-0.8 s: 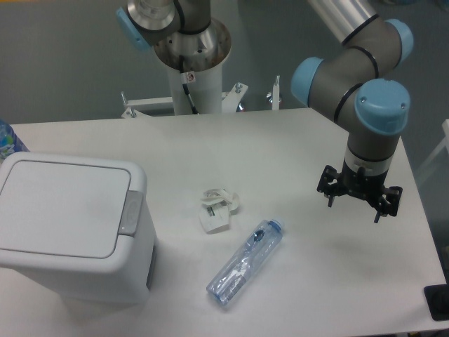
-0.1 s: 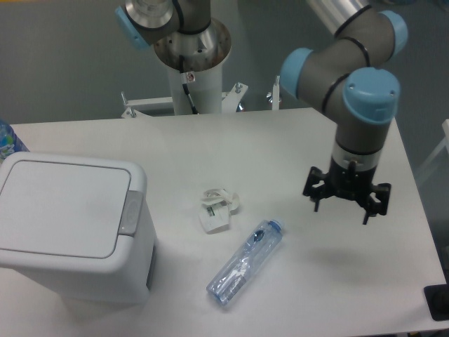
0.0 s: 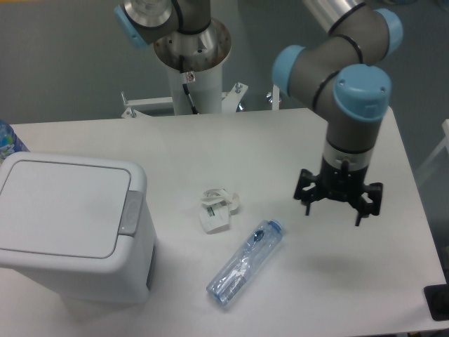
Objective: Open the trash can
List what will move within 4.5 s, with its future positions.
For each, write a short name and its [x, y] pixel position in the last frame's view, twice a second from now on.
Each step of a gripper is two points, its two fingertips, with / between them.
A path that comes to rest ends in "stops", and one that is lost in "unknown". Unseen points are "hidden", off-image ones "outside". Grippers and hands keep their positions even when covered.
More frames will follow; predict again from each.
white trash can lid: [62, 209] [62, 209] [62, 209] [62, 209] [62, 209] [61, 207] [45, 201] [16, 190] [10, 188] [10, 188]
gripper: [354, 227]/[308, 217] [292, 238]/[241, 233] [210, 237]/[154, 227] [184, 238]/[128, 226] [184, 241]/[130, 229] [185, 245]/[131, 233] [186, 244]/[132, 233] [223, 240]/[167, 231] [332, 236]/[283, 228] [372, 226]/[327, 212]

